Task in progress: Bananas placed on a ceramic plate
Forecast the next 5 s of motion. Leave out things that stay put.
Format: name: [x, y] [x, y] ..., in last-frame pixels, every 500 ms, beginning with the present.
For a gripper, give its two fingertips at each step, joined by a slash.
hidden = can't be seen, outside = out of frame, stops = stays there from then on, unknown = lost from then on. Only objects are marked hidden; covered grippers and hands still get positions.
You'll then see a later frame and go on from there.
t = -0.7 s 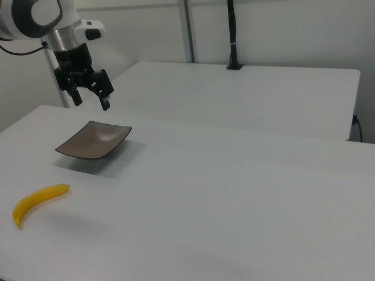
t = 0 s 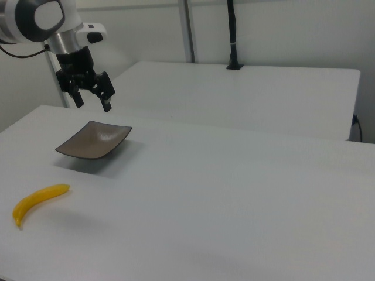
yellow banana: [36, 198] [36, 198] [36, 198] [36, 198] [36, 198] [36, 198] [36, 198] [36, 198] [36, 198] [39, 198] [40, 188]
gripper: [108, 111]/[83, 107] [85, 108]/[60, 105] [24, 111]/[1, 108] [10, 139]/outside [22, 163]/[5, 158] [38, 187]/[21, 179] [44, 197]/[29, 188] [45, 200]/[31, 191] [45, 203]/[33, 195] [43, 202]/[36, 197] [42, 199]/[37, 196]

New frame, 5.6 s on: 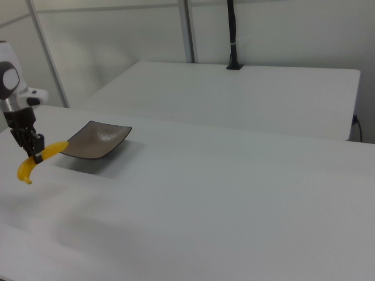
yellow banana: [38, 158] [48, 147] [65, 137] [83, 126] [91, 123] [95, 123] [98, 124] [101, 131] [103, 138] stops
gripper: [40, 163]/[35, 161] [49, 153]/[43, 151] [76, 134]/[71, 132] [91, 127]/[85, 124] [90, 126]/[86, 122] [98, 125]/[94, 120] [101, 126]/[98, 121] [104, 130]/[97, 121] [105, 124]/[94, 108] [92, 110]/[82, 97] [83, 109]/[67, 100]

